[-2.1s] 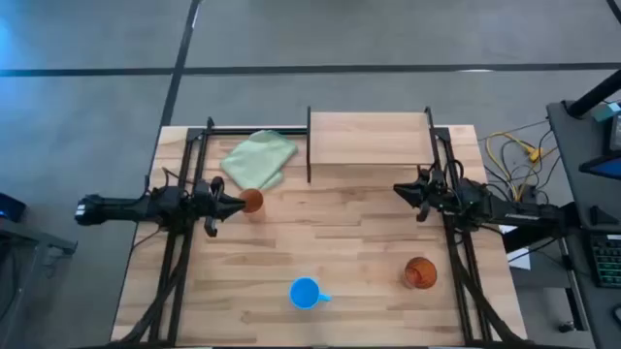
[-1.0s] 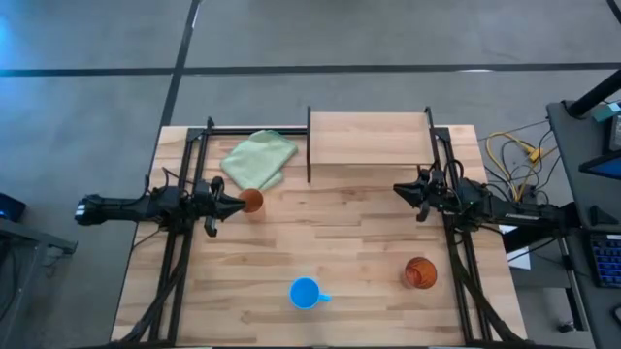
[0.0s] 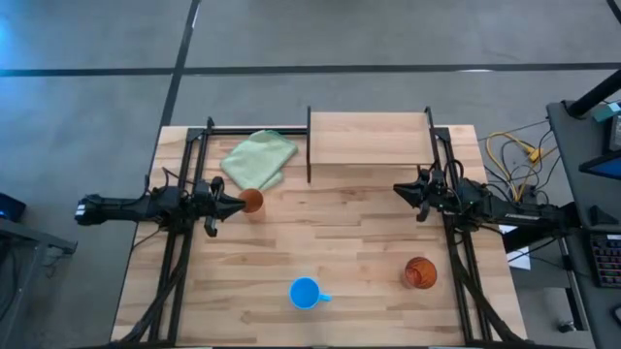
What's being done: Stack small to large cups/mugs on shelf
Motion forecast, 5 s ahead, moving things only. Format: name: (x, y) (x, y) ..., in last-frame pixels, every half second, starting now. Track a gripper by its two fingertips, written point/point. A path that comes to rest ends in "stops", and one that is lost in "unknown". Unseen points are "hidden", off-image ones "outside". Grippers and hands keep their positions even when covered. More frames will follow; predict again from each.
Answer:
robot's left gripper: (247, 205)/(246, 207) (247, 205)/(246, 207) (245, 206)/(245, 208) (234, 201)/(234, 203) (260, 206)/(260, 208) (265, 206)/(265, 208) (251, 208)/(251, 210) (257, 209)/(258, 211) (260, 211)/(261, 213) (257, 202)/(257, 204) (252, 192)/(253, 194)
robot's right gripper: (393, 188)/(393, 186) (393, 187)/(394, 185) (400, 180)/(399, 179) (400, 159)/(401, 156) (376, 160)/(376, 157) (362, 168)/(363, 165) (369, 164)/(370, 161) stops

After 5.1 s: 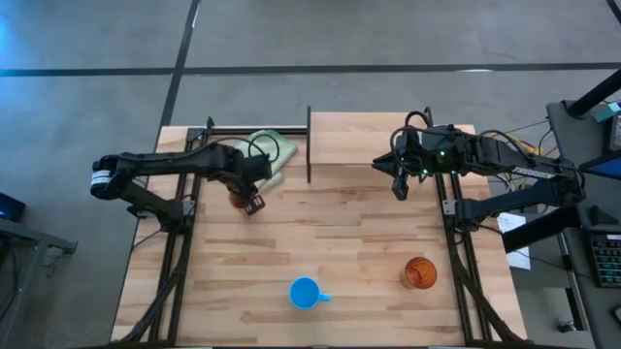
tan plastic cup: (242, 202) (242, 202) (242, 201) (246, 196) (268, 171) (304, 132) (324, 134) (320, 135) (322, 133) (325, 132) (329, 130)
robot's left gripper: (252, 189)/(253, 192) (252, 192)/(258, 198) (254, 196)/(260, 202) (256, 201)/(257, 201) (267, 171)/(267, 171) (306, 128)/(306, 128) (313, 139)/(313, 139) (312, 140)/(312, 140) (315, 134)/(315, 137) (327, 125)/(327, 129) (332, 120)/(333, 124)
robot's right gripper: (372, 166)/(373, 163) (372, 166)/(373, 163) (372, 166)/(373, 163) (372, 166)/(373, 163) (372, 166)/(373, 163) (376, 149)/(378, 146) stops

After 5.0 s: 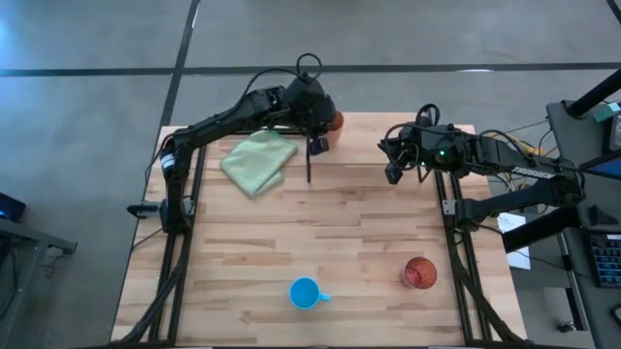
robot's left gripper: (332, 120)/(333, 124) (330, 122)/(331, 126) (310, 159)/(311, 163) (301, 222)/(302, 226) (304, 222)/(305, 226) (305, 221)/(306, 226) (304, 223)/(304, 227) stops
robot's right gripper: (378, 144)/(380, 142) (378, 145)/(380, 142) (381, 163)/(382, 160) (383, 178)/(383, 176) (422, 233)/(423, 230) (416, 246)/(416, 243) (423, 261)/(424, 257) (423, 262)/(423, 259) (417, 262)/(417, 258) stops

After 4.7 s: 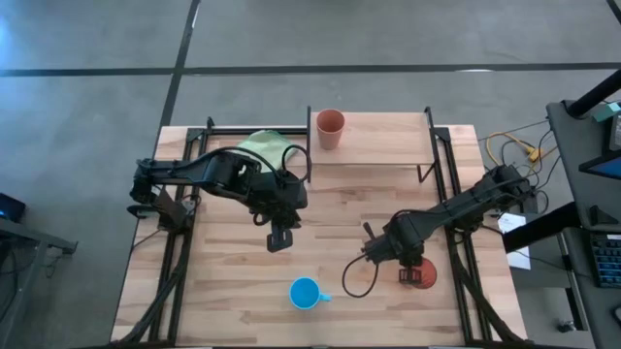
translucent orange tumbler: (419, 273) (419, 273) (401, 249) (383, 225) (378, 194) (374, 162) (369, 131) (370, 130) stops
robot's left gripper: (300, 221)/(301, 225) (300, 221)/(301, 225) (300, 221)/(301, 225) (301, 221)/(301, 225) (310, 175)/(312, 180) (331, 126)/(333, 130) (342, 108)/(344, 112) (357, 111)/(359, 115) (361, 115)/(362, 119) (362, 118)/(363, 121) (361, 123)/(363, 126)
robot's right gripper: (413, 261)/(413, 258) (417, 260)/(417, 257) (415, 257)/(415, 257) (400, 209)/(400, 209) (407, 144)/(407, 144) (387, 122)/(387, 122) stops

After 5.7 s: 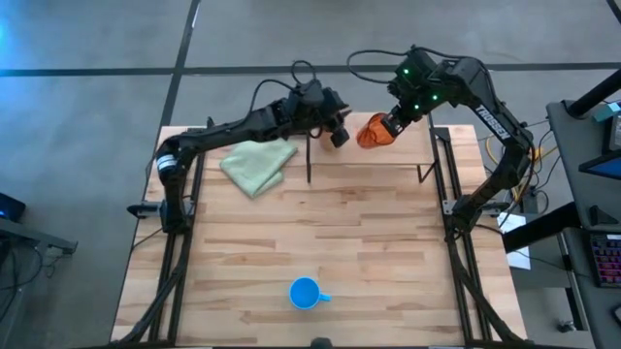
translucent orange tumbler: (376, 131) (374, 132) (372, 133) (371, 128) (363, 130) stops
robot's left gripper: (348, 105)/(350, 109) (341, 92)/(344, 96) (339, 93)/(342, 97) (339, 93)/(341, 97) (338, 94)/(340, 98) (325, 98)/(327, 102) (281, 165)/(282, 169) (290, 227)/(291, 231) (303, 268)/(304, 272) (307, 271)/(308, 275) (305, 275)/(306, 279)
robot's right gripper: (390, 122)/(391, 122) (387, 122)/(387, 122) (382, 124)/(382, 124) (379, 118)/(381, 117) (376, 121)/(379, 118) (385, 115)/(387, 113) (384, 156)/(385, 153) (379, 182)/(380, 179) (388, 187)/(389, 184) (400, 190)/(401, 186) (403, 191)/(404, 188)

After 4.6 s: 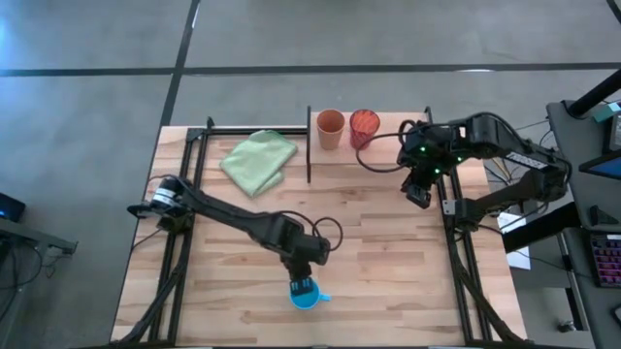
blue mug: (307, 293) (307, 293) (307, 293) (307, 294) (307, 294) (317, 267) (330, 235) (348, 208) (349, 189) stops
robot's left gripper: (307, 272)/(307, 276) (306, 273)/(307, 277) (306, 273)/(307, 277) (306, 275)/(307, 279) (304, 279)/(305, 283) (308, 275)/(308, 275) (326, 222)/(326, 222) (342, 191)/(342, 191) (341, 175)/(341, 175) stops
robot's right gripper: (402, 191)/(402, 188) (403, 191)/(404, 188) (403, 191)/(404, 188) (403, 191)/(404, 188) (401, 190)/(402, 187) (401, 190)/(402, 187) (397, 190)/(398, 187) (382, 192)/(383, 189) (372, 192)/(372, 189) (372, 190)/(372, 186) (372, 183)/(372, 179)

